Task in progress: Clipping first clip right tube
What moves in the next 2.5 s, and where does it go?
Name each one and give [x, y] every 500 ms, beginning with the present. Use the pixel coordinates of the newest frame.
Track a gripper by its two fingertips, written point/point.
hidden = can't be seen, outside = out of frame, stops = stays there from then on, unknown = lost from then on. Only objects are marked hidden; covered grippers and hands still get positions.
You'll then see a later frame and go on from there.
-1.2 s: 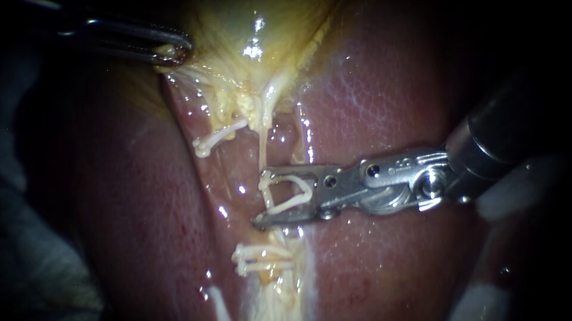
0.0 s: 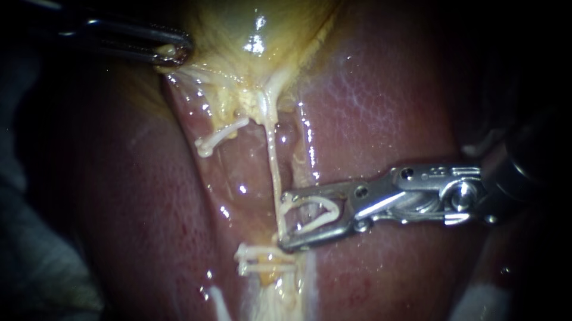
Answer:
white surgical clip: [311, 214] [313, 208] [284, 210] [286, 231] [281, 226] [278, 224]
right gripper: [283, 196]/[280, 245] [288, 189]/[283, 235] [259, 194]/[252, 241] [254, 214]/[254, 263] [247, 221]/[248, 248] [242, 226]/[245, 239]

